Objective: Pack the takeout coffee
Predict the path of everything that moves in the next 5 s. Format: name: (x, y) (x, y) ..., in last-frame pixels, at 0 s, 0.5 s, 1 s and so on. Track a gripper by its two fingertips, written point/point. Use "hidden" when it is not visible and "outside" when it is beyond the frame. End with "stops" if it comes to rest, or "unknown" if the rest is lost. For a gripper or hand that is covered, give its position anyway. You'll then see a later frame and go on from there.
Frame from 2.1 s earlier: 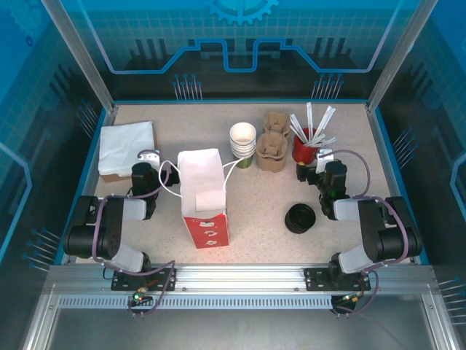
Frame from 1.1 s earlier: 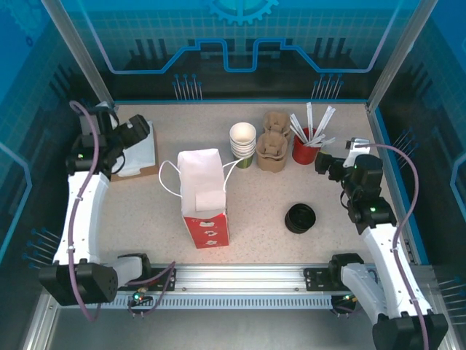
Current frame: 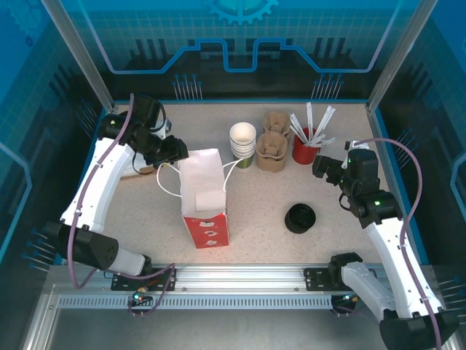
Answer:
red and white paper bag: (204, 198) (199, 184) (185, 151) (178, 141) stops
green paper cup: (242, 138) (242, 138) (242, 138) (242, 138) (242, 138) (242, 138) (242, 138) (242, 138) (242, 134) (255, 136) (258, 153)
robot's left gripper: (173, 162)/(185, 158) (176, 152)/(176, 152) (161, 112)/(161, 112) (146, 104)/(158, 95) (118, 95)/(138, 81) (163, 157)/(180, 152) (192, 198)/(208, 192) (189, 198)/(206, 190) (190, 198)/(207, 190) (190, 194)/(208, 185) (195, 190)/(212, 181)
robot's right gripper: (321, 160)/(349, 167) (321, 160)/(349, 167) (321, 162)/(349, 169) (320, 164)/(348, 171) (312, 158)/(339, 165) (278, 142)/(299, 146) (250, 126)/(264, 128) (252, 133)/(257, 134) (255, 129)/(255, 129) (266, 125)/(267, 125) (275, 175)/(275, 175)

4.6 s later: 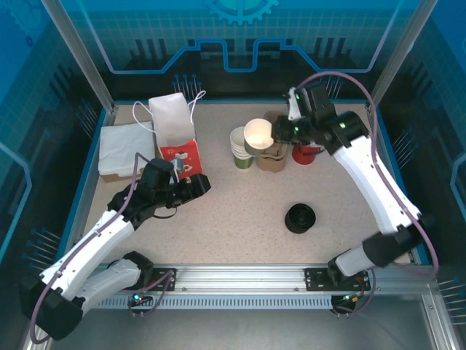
green paper cup: (258, 137) (257, 157) (256, 176) (256, 188) stops
black plastic lid: (301, 216) (301, 216) (301, 216) (301, 216) (301, 216) (301, 216) (301, 216) (299, 210) (294, 197) (289, 184) (277, 166)
robot's left gripper: (191, 193)/(209, 184) (195, 190)/(212, 181) (196, 190)/(213, 181) (197, 186)/(214, 176) (198, 185)/(216, 175) (199, 185)/(216, 175) (198, 185)/(216, 175) (198, 185)/(216, 175) (199, 180)/(217, 170) (211, 172)/(227, 164) (244, 170)/(260, 163)
robot's right gripper: (273, 133)/(274, 133) (273, 178)/(273, 178) (266, 181)/(272, 181) (293, 172)/(305, 174) (311, 205)/(325, 210) (308, 212)/(320, 217) (310, 215)/(316, 217) (309, 216)/(315, 219) (312, 216)/(314, 217) (308, 197)/(310, 198) (287, 166)/(289, 166)

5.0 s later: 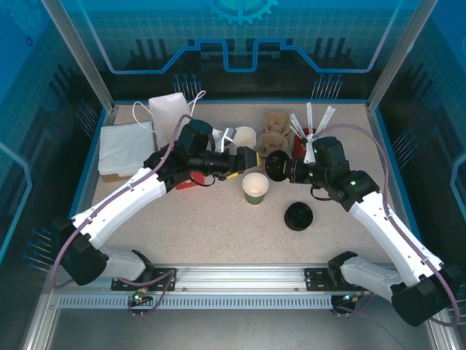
black plastic lid: (277, 166) (266, 165) (261, 163) (257, 163) (249, 161) (243, 162) (243, 163) (245, 163) (249, 161) (270, 149) (272, 148)
robot's left gripper: (244, 170)/(260, 163) (251, 168)/(266, 161) (255, 168)/(266, 163) (253, 168)/(260, 166) (244, 166)/(249, 166) (236, 165)/(241, 166) (237, 165)/(242, 166) (239, 165)/(244, 167) (231, 163)/(250, 169) (212, 155)/(232, 167) (232, 147)/(245, 177)
robot's right gripper: (287, 166)/(289, 167) (275, 165)/(278, 165) (269, 163)/(272, 163) (265, 162)/(268, 162) (267, 153)/(278, 157) (262, 142)/(265, 160) (248, 140)/(248, 159) (245, 145)/(245, 153) (246, 148)/(246, 150) (268, 137)/(268, 139) (272, 139)/(272, 140)

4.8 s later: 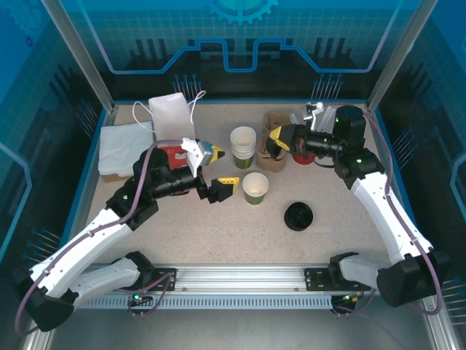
black plastic lid: (274, 145) (270, 153) (264, 159) (260, 161) (257, 164) (255, 167) (254, 170) (253, 174) (252, 179) (251, 185) (252, 183)
robot's left gripper: (224, 154)/(239, 178) (243, 143)/(253, 174) (249, 142)/(257, 176) (254, 145)/(258, 176) (255, 149)/(258, 179) (256, 152)/(257, 178) (255, 154)/(256, 178) (252, 164)/(253, 187) (254, 173)/(254, 194) (252, 176)/(251, 195) (252, 171)/(249, 189)
robot's right gripper: (272, 135)/(273, 136) (270, 148)/(270, 149) (261, 155)/(261, 155) (259, 158)/(259, 159) (255, 163)/(255, 164) (254, 163)/(254, 163) (254, 164)/(254, 165) (254, 167)/(257, 169) (279, 175)/(291, 180) (294, 193)/(309, 197) (300, 197)/(315, 202)

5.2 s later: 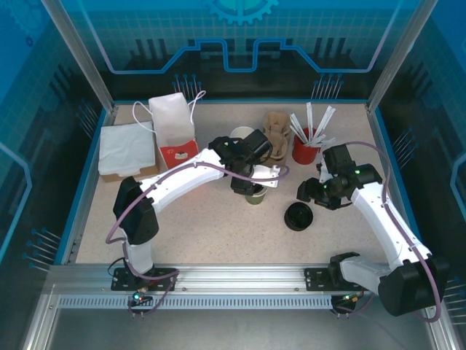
robot's left gripper: (253, 171)/(249, 189) (255, 171)/(250, 189) (255, 173)/(250, 190) (257, 173)/(252, 190) (258, 171)/(252, 192) (260, 170)/(253, 192) (252, 156)/(253, 182) (227, 175)/(246, 179) (237, 187)/(252, 179) (239, 189)/(252, 182) (240, 192)/(252, 185)
robot's right gripper: (301, 197)/(316, 203) (301, 196)/(321, 204) (304, 194)/(326, 206) (305, 194)/(326, 206) (304, 197)/(325, 209) (303, 198)/(325, 210) (300, 191)/(317, 202) (275, 179)/(294, 187) (266, 176)/(282, 181) (266, 177)/(279, 181) (266, 179)/(278, 182)

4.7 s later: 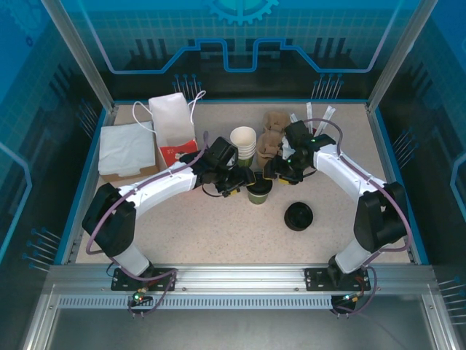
robot's left gripper: (239, 190)/(252, 183) (240, 192)/(252, 186) (242, 192)/(252, 187) (243, 192)/(253, 187) (243, 193)/(253, 188) (243, 193)/(254, 187) (244, 193)/(254, 187) (241, 194)/(254, 187) (237, 194)/(253, 187) (225, 180)/(242, 171) (212, 187)/(228, 177)
robot's right gripper: (266, 178)/(279, 181) (266, 179)/(278, 183) (267, 181)/(278, 184) (267, 181)/(277, 184) (267, 182)/(277, 185) (268, 183)/(275, 185) (269, 185)/(275, 186) (267, 184)/(277, 186) (265, 184)/(279, 187) (257, 178)/(277, 182) (252, 181)/(270, 185)

